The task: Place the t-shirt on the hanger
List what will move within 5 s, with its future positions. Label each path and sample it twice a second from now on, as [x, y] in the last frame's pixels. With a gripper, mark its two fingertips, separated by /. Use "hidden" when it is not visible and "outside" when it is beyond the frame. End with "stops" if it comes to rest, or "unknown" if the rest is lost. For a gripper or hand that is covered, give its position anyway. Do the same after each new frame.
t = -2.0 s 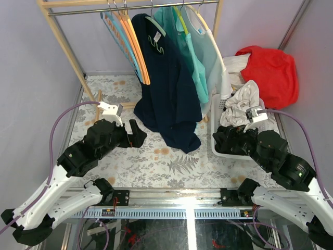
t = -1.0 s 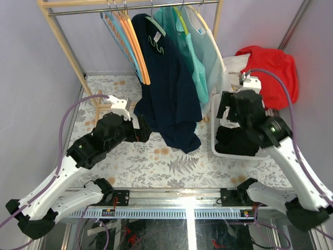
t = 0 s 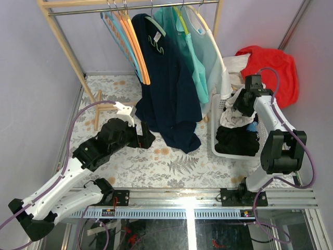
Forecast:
white t-shirt: [240, 107] [239, 108] [240, 108] [228, 114] [225, 116] [224, 121] [229, 124] [228, 125] [230, 127] [226, 128] [208, 128]
robot's left gripper: [138, 133]/[155, 137] [137, 128]/[154, 132] [149, 127]/[163, 135] [167, 121]/[176, 132] [203, 136]/[216, 152] [219, 141]/[237, 157] [228, 134]/[243, 142] [221, 132]/[242, 142] [233, 130]/[253, 137] [224, 130]/[224, 130] [183, 111]/[183, 111]
robot's right gripper: [235, 110]/[243, 114] [244, 107]/[244, 107] [245, 86]/[245, 86] [228, 99]/[228, 99] [230, 97]/[230, 97] [231, 100]/[231, 100] [232, 101]/[232, 101] [232, 101]/[232, 101] [231, 104]/[231, 104] [232, 104]/[232, 104] [226, 99]/[226, 99]

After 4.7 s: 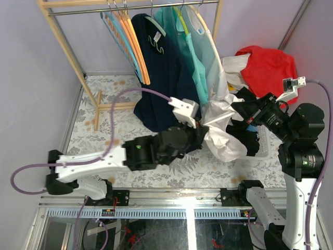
white t-shirt: [221, 130] [196, 126] [187, 128] [183, 134] [168, 140] [157, 139] [171, 133] [167, 134] [170, 132] [166, 134] [162, 136]
robot's left gripper: [207, 126]/[207, 126] [166, 103]/[166, 103] [165, 124]/[165, 124] [166, 133]/[166, 133] [159, 116]/[159, 116] [160, 101]/[160, 101] [166, 98]/[166, 98] [168, 97]/[168, 97] [168, 96]/[168, 96] [168, 96]/[168, 96] [155, 99]/[155, 99]
robot's right gripper: [233, 102]/[233, 102] [225, 90]/[225, 90] [221, 105]/[221, 105] [217, 113]/[217, 113] [213, 101]/[220, 104] [203, 129]/[209, 127] [193, 133]/[200, 129] [194, 141]/[200, 135] [190, 143]/[195, 137] [175, 150]/[181, 142] [175, 138]/[177, 136]

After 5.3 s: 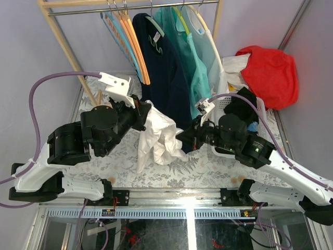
white t-shirt: [159, 137] [160, 139] [160, 142] [191, 148] [211, 146] [209, 140] [209, 139] [208, 141] [204, 142] [178, 135] [173, 145]
robot's left gripper: [151, 102]/[151, 102] [146, 111]/[146, 111] [148, 115]/[148, 115] [161, 124]/[165, 125] [156, 135]/[167, 140] [169, 161]/[181, 170] [178, 167]/[190, 177] [178, 164]/[179, 165] [164, 135]/[164, 135] [147, 110]/[147, 110] [162, 121]/[162, 121]
robot's right gripper: [176, 136]/[176, 136] [188, 130]/[188, 130] [186, 124]/[186, 124] [200, 119]/[200, 119] [218, 100]/[218, 100] [218, 94]/[218, 94] [215, 93]/[215, 93] [220, 93]/[220, 93] [234, 97]/[234, 97] [224, 100]/[224, 100] [205, 124]/[220, 119]

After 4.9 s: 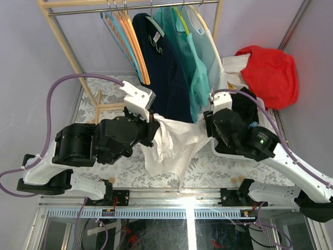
white t-shirt: [173, 144] [173, 154] [181, 155] [188, 154] [189, 154] [190, 153] [193, 152] [196, 152] [198, 149] [199, 147] [200, 145]
robot's left gripper: [162, 120]/[162, 120] [170, 120]/[170, 120] [186, 113]/[186, 113] [192, 110]/[192, 110] [191, 110]/[191, 110] [192, 111]/[192, 111] [187, 109]/[187, 109] [179, 109]/[182, 110] [164, 117]/[174, 121] [162, 133]/[171, 139] [165, 141]/[173, 149]
robot's right gripper: [206, 123]/[218, 119] [200, 136]/[216, 127] [188, 153]/[194, 147] [183, 143]/[190, 139] [188, 140]/[196, 137] [185, 139]/[192, 136] [188, 135]/[188, 135] [197, 132]/[197, 132] [201, 130]/[201, 130] [207, 125]/[207, 125] [206, 118]/[206, 118]

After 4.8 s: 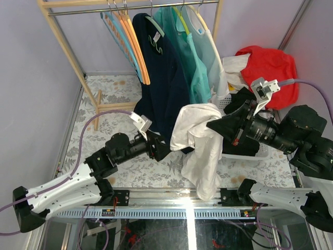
white t-shirt: [200, 145] [200, 147] [197, 145] [195, 144] [192, 144] [189, 145] [185, 146] [177, 147] [178, 148] [182, 150] [186, 151]
robot's left gripper: [167, 139]/[175, 147] [166, 140]/[174, 149] [171, 146]/[180, 158] [162, 142]/[177, 153] [161, 137]/[177, 148] [173, 138]/[173, 138] [158, 117]/[158, 117] [156, 112]/[156, 112] [164, 119]/[164, 119] [170, 116]/[170, 116] [177, 111]/[177, 111]
robot's right gripper: [206, 121]/[206, 121] [203, 116]/[203, 116] [196, 112]/[196, 112] [197, 109]/[197, 109] [202, 112]/[202, 112] [202, 116]/[202, 116] [202, 125]/[202, 125] [189, 134]/[197, 129] [193, 144]/[203, 136] [198, 155]/[207, 145] [180, 151]/[187, 144]

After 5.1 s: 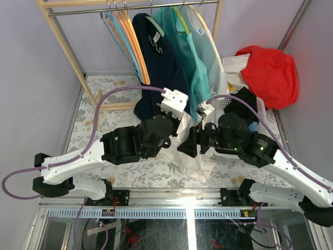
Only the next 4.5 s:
white t-shirt: [187, 151] [185, 150] [183, 150] [181, 151] [179, 154] [181, 158] [182, 159] [183, 160] [186, 161] [189, 162]
robot's left gripper: [178, 111]/[178, 111] [178, 110]/[178, 110] [168, 113]/[168, 113] [157, 118]/[164, 121] [152, 124]/[160, 128] [152, 129]/[162, 133] [154, 135]/[167, 138] [143, 141]/[157, 147] [154, 150]/[167, 160] [165, 149]/[176, 159]
robot's right gripper: [177, 148]/[185, 140] [172, 138]/[179, 134] [180, 134]/[180, 134] [179, 143]/[179, 143] [179, 139]/[179, 139] [178, 140]/[178, 140] [182, 142]/[182, 142] [184, 142]/[184, 142] [190, 144]/[190, 144] [194, 146]/[194, 146]

